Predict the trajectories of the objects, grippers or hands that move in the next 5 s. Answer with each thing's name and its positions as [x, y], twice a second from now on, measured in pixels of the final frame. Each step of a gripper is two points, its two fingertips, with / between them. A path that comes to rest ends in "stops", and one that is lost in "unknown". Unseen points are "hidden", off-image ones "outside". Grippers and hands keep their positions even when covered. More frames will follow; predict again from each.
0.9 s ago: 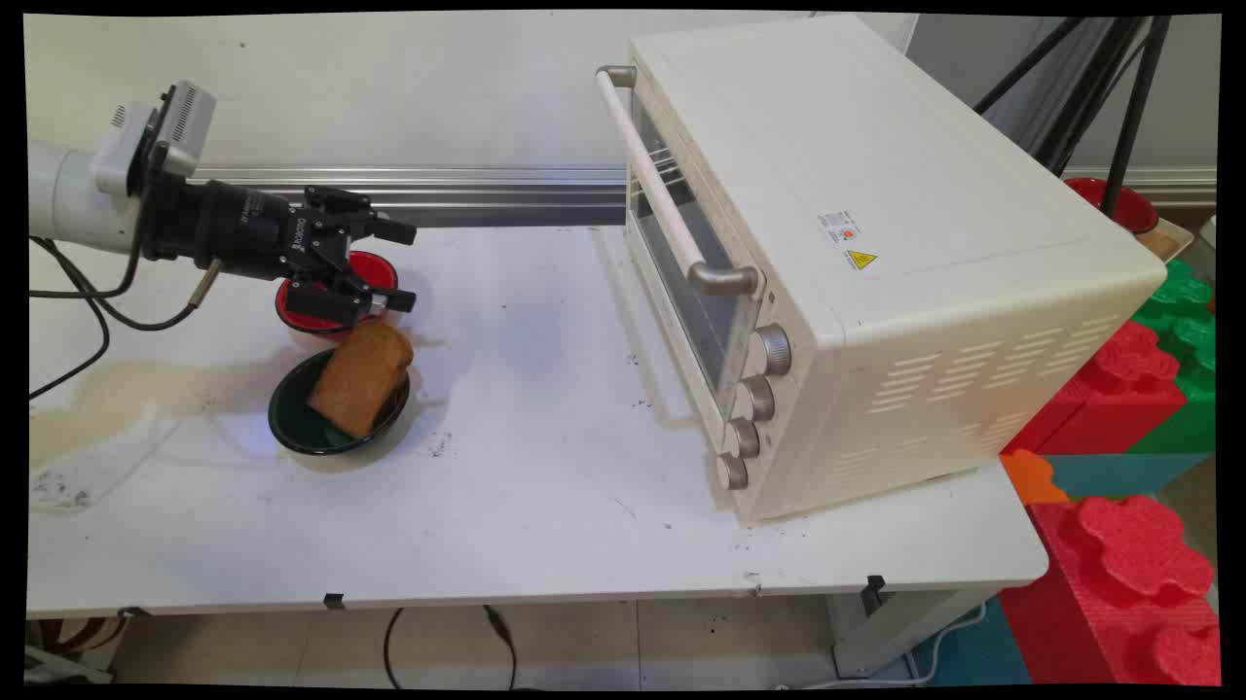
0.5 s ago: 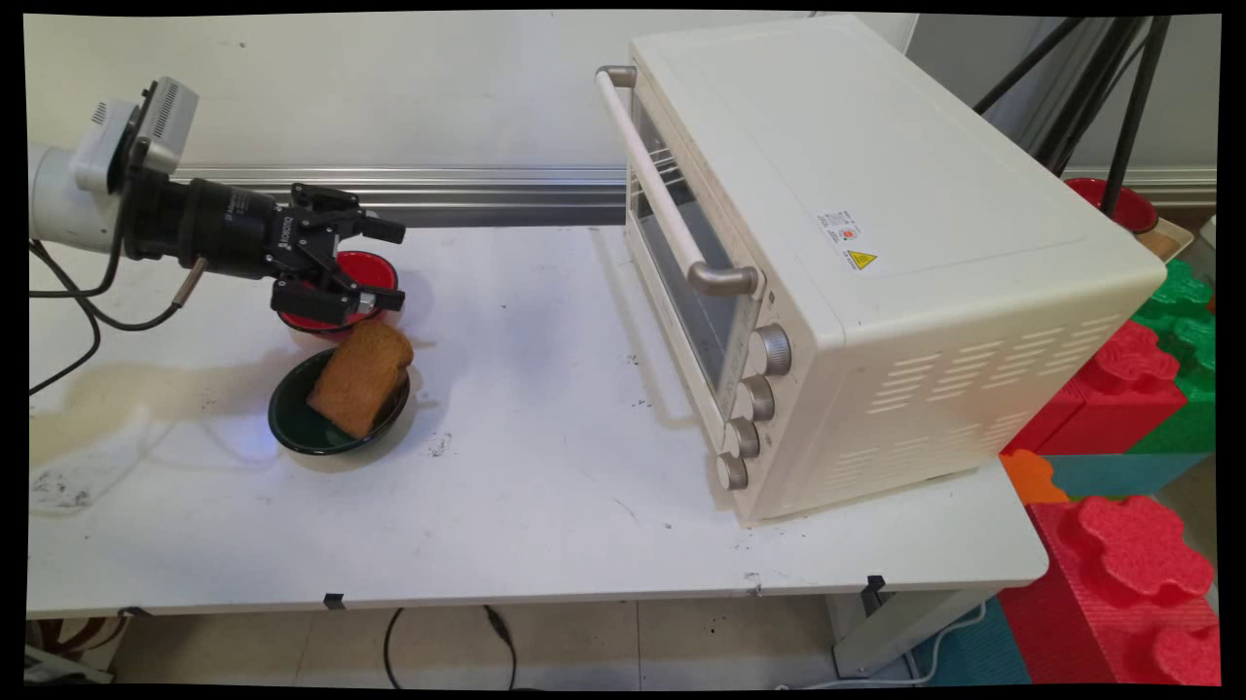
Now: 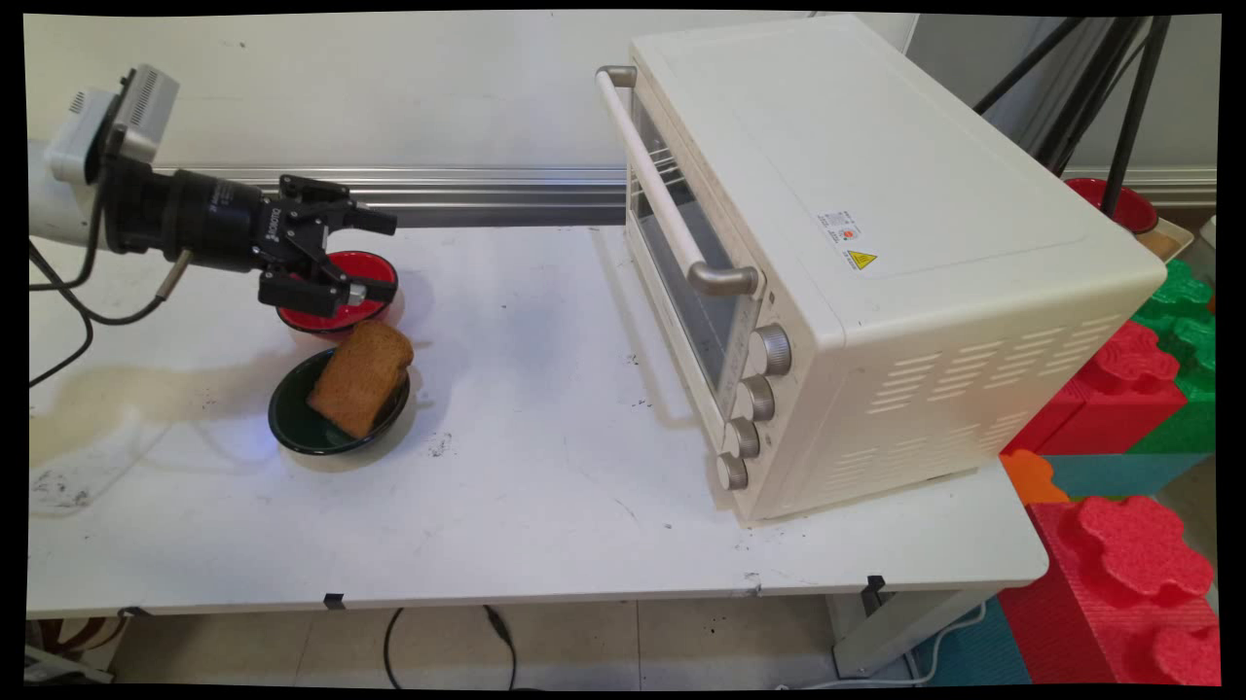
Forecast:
glass oven door with handle: [679, 247] [679, 247] [679, 247] [679, 247] [679, 247] [679, 247] [679, 247] [677, 248] [664, 251] [639, 260] [609, 276]
black robot gripper: [395, 226]/[391, 294] [401, 174]/[399, 243] [442, 113]/[448, 177] [520, 92]/[532, 150] [582, 97]/[604, 154] [625, 112]/[646, 151] [643, 142]/[670, 143] [644, 163]/[671, 155] [623, 179]/[650, 169] [585, 209]/[610, 200] [533, 255]/[557, 247]

